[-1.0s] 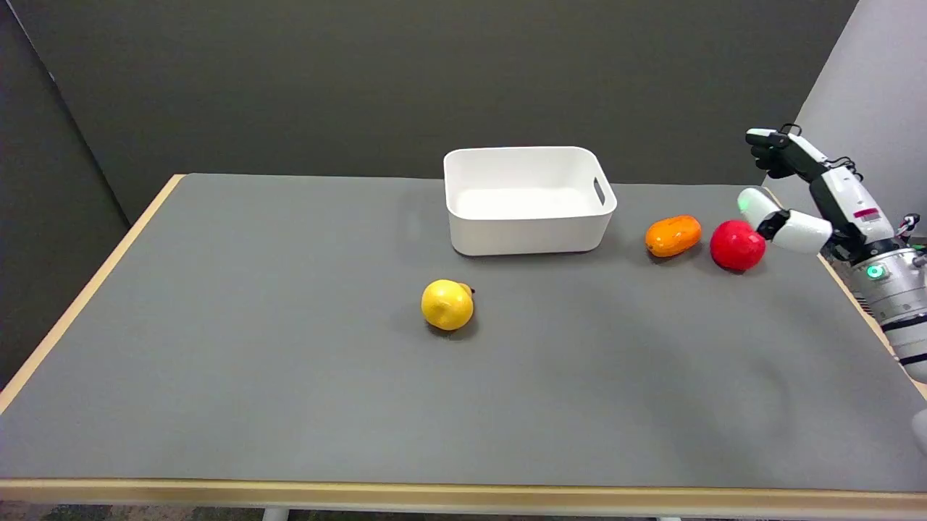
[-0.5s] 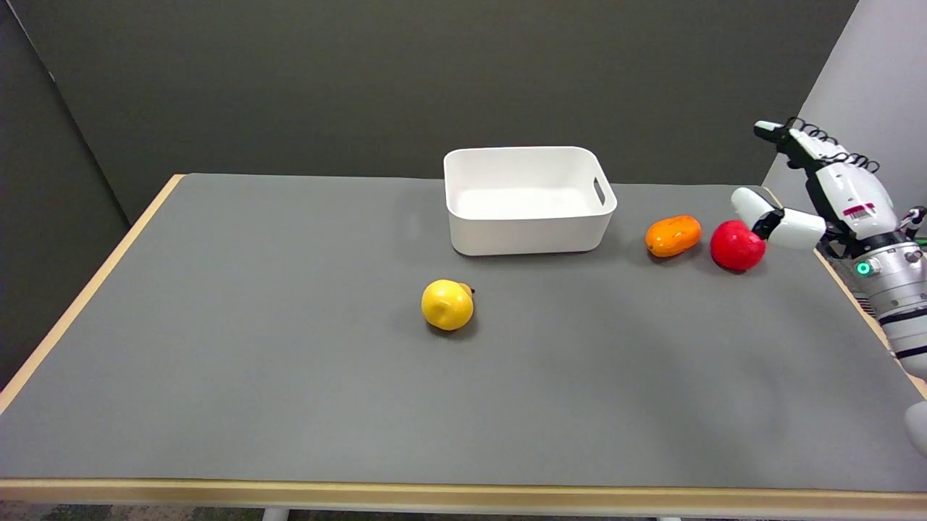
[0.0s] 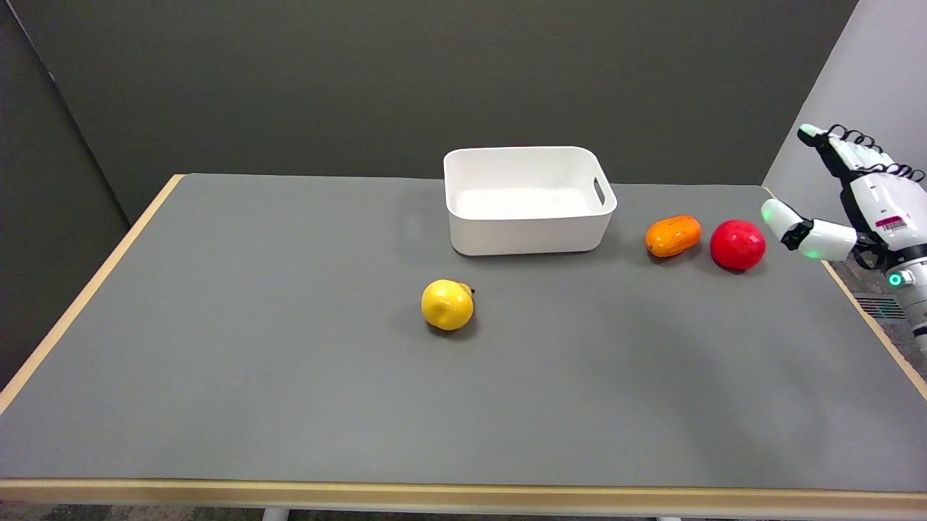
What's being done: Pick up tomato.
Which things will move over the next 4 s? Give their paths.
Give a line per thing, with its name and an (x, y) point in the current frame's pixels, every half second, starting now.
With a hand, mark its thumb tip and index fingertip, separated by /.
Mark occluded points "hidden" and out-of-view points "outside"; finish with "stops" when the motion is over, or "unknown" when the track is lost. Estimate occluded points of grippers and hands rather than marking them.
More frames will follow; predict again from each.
red tomato: (737, 246) (737, 246) (737, 246) (737, 246) (738, 246) (738, 246) (734, 230) (725, 205) (718, 184)
white five-fingered robot hand: (766, 205)/(801, 130) (748, 220)/(778, 152) (727, 230)/(753, 172) (705, 238)/(728, 191) (701, 246)/(721, 204) (711, 255)/(723, 215) (707, 243)/(724, 203) (693, 218)/(724, 175) (682, 197)/(724, 152)

